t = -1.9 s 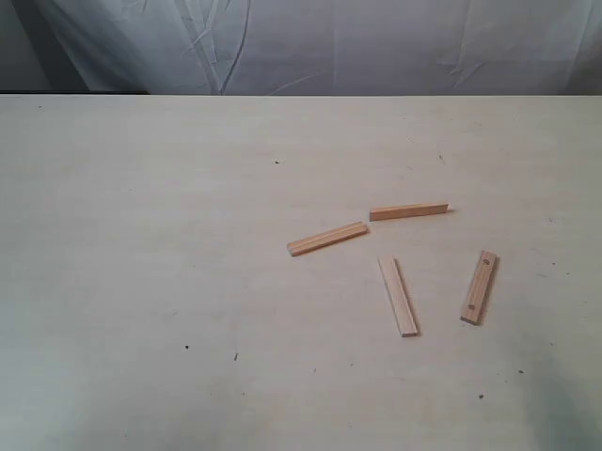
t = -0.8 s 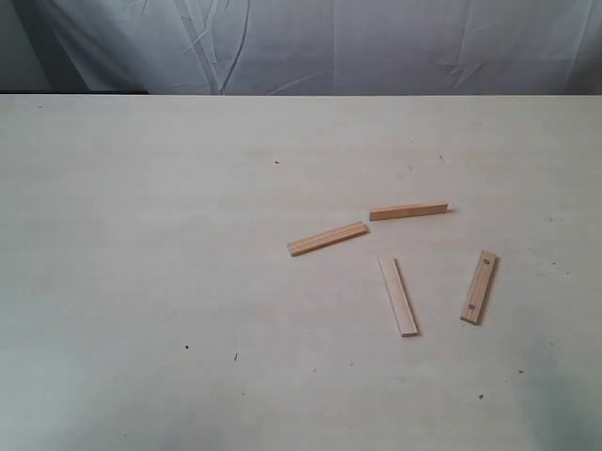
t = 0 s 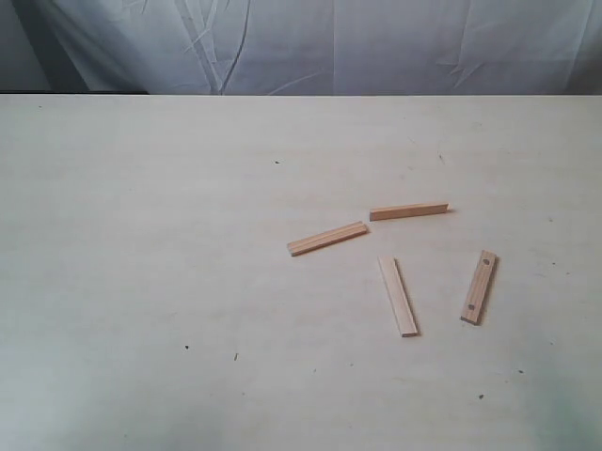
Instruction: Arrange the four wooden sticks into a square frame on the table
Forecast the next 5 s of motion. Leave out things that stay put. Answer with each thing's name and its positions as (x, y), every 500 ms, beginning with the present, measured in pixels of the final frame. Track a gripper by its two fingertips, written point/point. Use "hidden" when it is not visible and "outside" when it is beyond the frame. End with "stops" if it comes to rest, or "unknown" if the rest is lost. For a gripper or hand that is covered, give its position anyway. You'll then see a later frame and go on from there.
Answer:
plain wooden stick: (408, 211) (408, 211) (408, 211) (408, 211) (408, 211) (408, 211) (408, 211) (408, 211) (407, 200) (407, 200) (407, 195)
robot's left gripper: outside outside outside outside outside (156, 187)/(157, 187) (176, 198)/(177, 198) stops
robot's right gripper: outside outside outside outside outside (496, 186)/(496, 186) (408, 219)/(408, 219) (407, 210)/(407, 210) (406, 204)/(406, 204) (397, 191)/(397, 191) (401, 180)/(401, 180)

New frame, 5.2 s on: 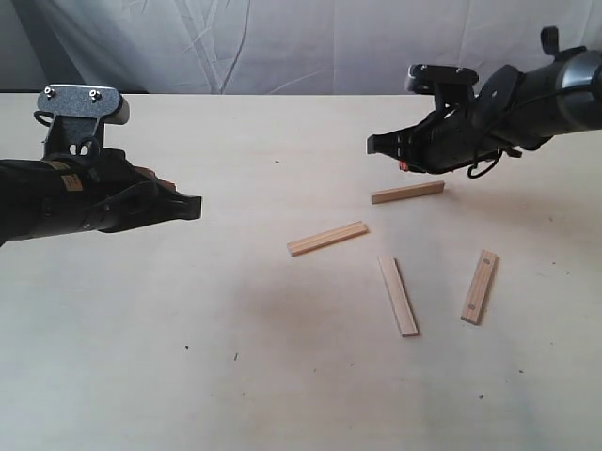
plain wooden stick: (407, 193) (407, 193) (408, 194) (410, 197) (409, 197) (409, 197) (412, 208) (407, 221) stops
robot's left gripper: (177, 194)/(177, 194) (177, 193)/(177, 193) (177, 190)/(178, 190) (180, 198)/(180, 199) (180, 198)/(180, 198) (180, 197)/(180, 197) (180, 195)/(181, 195) (181, 193)/(181, 193) (151, 174)/(152, 174) (143, 165)/(143, 165) (144, 159)/(144, 159)
robot's right gripper: (401, 168)/(401, 168) (394, 154)/(396, 153) (390, 198)/(407, 178) (400, 200)/(401, 197) (389, 178)/(399, 173) (392, 186)/(395, 186) (393, 201)/(393, 201) (387, 189)/(387, 189) (460, 218)/(464, 218) (460, 261)/(498, 268) (467, 283)/(487, 286)

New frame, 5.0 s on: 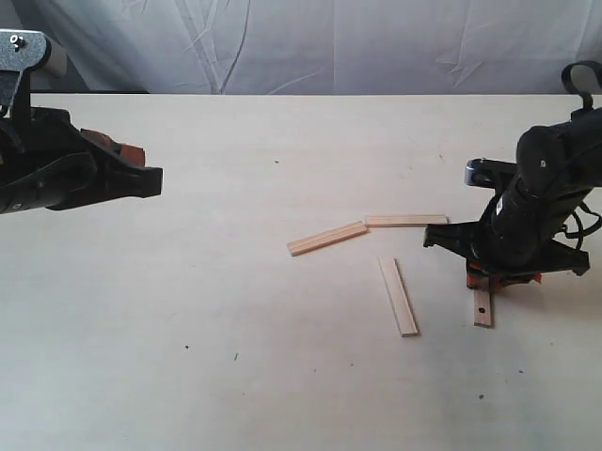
wooden stick with two dark dots: (483, 289) (457, 219) (445, 240) stops
pale wooden stick: (398, 296) (398, 296) (398, 296) (398, 296) (396, 286) (390, 263) (384, 239) stops
robot's left gripper: (144, 159)/(144, 159) (144, 158)/(144, 158) (144, 158)/(144, 158) (145, 158)/(145, 158) (147, 157)/(147, 157) (147, 155)/(148, 155) (147, 155)/(148, 155) (148, 155)/(149, 155) (143, 152)/(143, 152) (117, 138)/(117, 138) (117, 138)/(117, 138)
robot's right gripper: (467, 283)/(487, 286) (445, 211)/(463, 210) (432, 235)/(449, 234) (402, 215)/(438, 215) (393, 306)/(414, 303) (368, 230)/(386, 230) (370, 246)/(399, 248) (327, 215)/(356, 214) (320, 223)/(328, 198) (322, 259)/(321, 233) (330, 257)/(326, 222)

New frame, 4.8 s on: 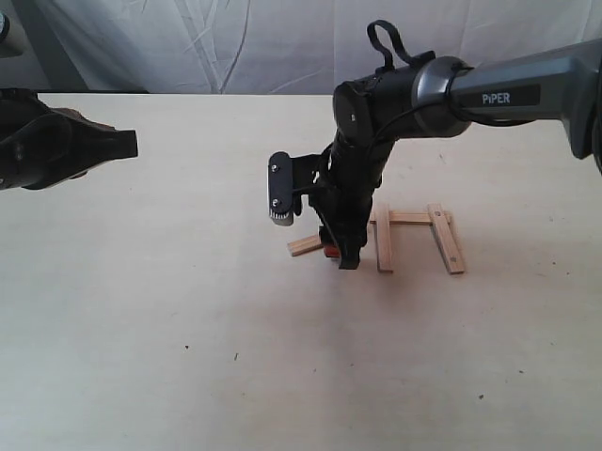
wooden stick with two dark dots: (446, 240) (446, 240) (446, 240) (446, 240) (446, 240) (452, 237) (453, 237) (453, 237) (453, 237) (456, 235) (459, 234)
striped wooden stick: (327, 239) (324, 250) (310, 260) (386, 252) (416, 250) (420, 245) (449, 224) (453, 232) (442, 247) (431, 253) (426, 210)
robot's right gripper: (331, 257)/(327, 222) (330, 266)/(328, 242) (311, 282)/(313, 269) (386, 260)/(387, 245) (414, 253)/(414, 237) (421, 252)/(422, 237) (432, 218)/(438, 203) (439, 224)/(459, 230) (436, 236)/(447, 253) (414, 250)/(422, 266) (411, 225)/(420, 242)

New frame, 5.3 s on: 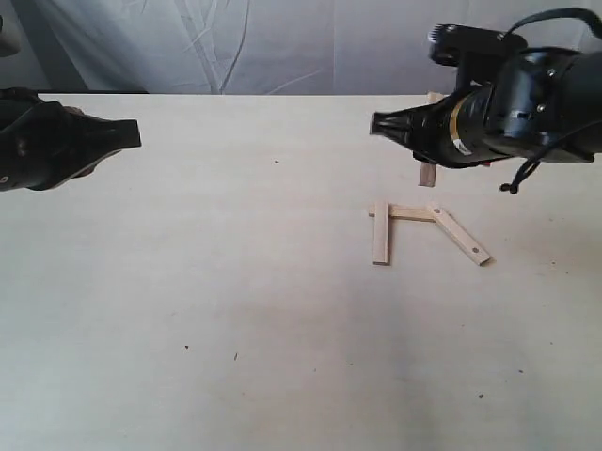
wooden stick with two dark dots: (459, 234) (459, 234) (459, 234) (459, 234) (456, 237) (437, 241) (422, 254) (423, 270) (424, 260) (427, 239) (421, 239)
pale wooden stick: (381, 231) (381, 231) (381, 231) (381, 231) (380, 223) (376, 216) stops
striped wooden stick: (431, 139) (412, 220) (392, 302) (392, 302) (392, 302) (392, 302) (392, 302) (393, 305) (395, 311) stops
robot's left gripper: (123, 138)/(123, 138) (159, 170)/(159, 170) (161, 175)/(161, 175) (204, 223)/(204, 223) (226, 238)/(226, 238) (225, 232)/(225, 232) (214, 225)/(214, 225) (214, 223)/(215, 223) (214, 222)/(215, 222) (209, 233)/(209, 233) (213, 205)/(213, 205)
robot's right gripper: (417, 143)/(437, 144) (402, 289)/(408, 273) (420, 252)/(443, 222) (442, 238)/(475, 224) (445, 252)/(465, 248) (439, 228)/(457, 227) (410, 266)/(429, 265) (413, 285)/(432, 289) (413, 275)/(432, 278) (429, 245)/(448, 246) (397, 245)/(414, 253)

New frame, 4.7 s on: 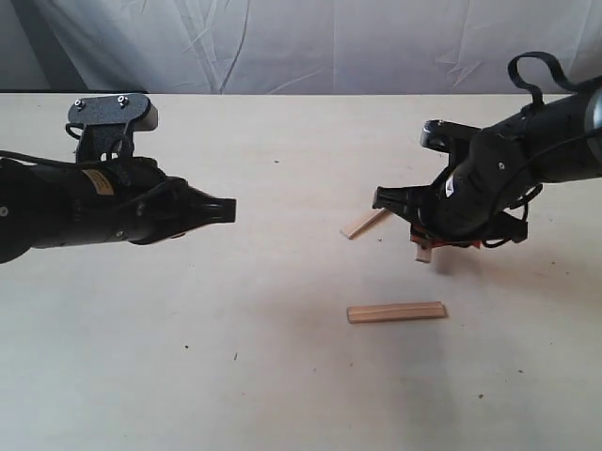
plain wooden stick: (418, 218) (418, 218) (422, 219) (425, 218) (419, 210) (412, 202) stops
wooden stick with two dark dots: (428, 230) (419, 241) (423, 241) (436, 243) (442, 236) (443, 227) stops
striped wooden stick: (396, 312) (396, 312) (396, 312) (396, 312) (396, 312) (396, 312) (396, 312) (396, 312) (396, 312) (371, 270) (320, 198)
robot's left gripper: (212, 211)/(212, 211) (213, 205)/(214, 205) (213, 205)/(214, 205) (213, 205)/(214, 205) (213, 205)/(214, 205) (213, 205)/(214, 205) (215, 196)/(215, 196) (215, 194)/(215, 194) (215, 194)/(215, 194) (215, 191)/(215, 191) (204, 120)/(204, 120)
robot's right gripper: (416, 236)/(434, 240) (392, 245)/(408, 255) (398, 244)/(412, 256) (414, 237)/(430, 247) (422, 239)/(439, 246) (430, 234)/(457, 233) (408, 270)/(440, 252) (388, 299)/(403, 266) (397, 329)/(405, 294) (379, 301)/(384, 284) (308, 206)/(320, 196)

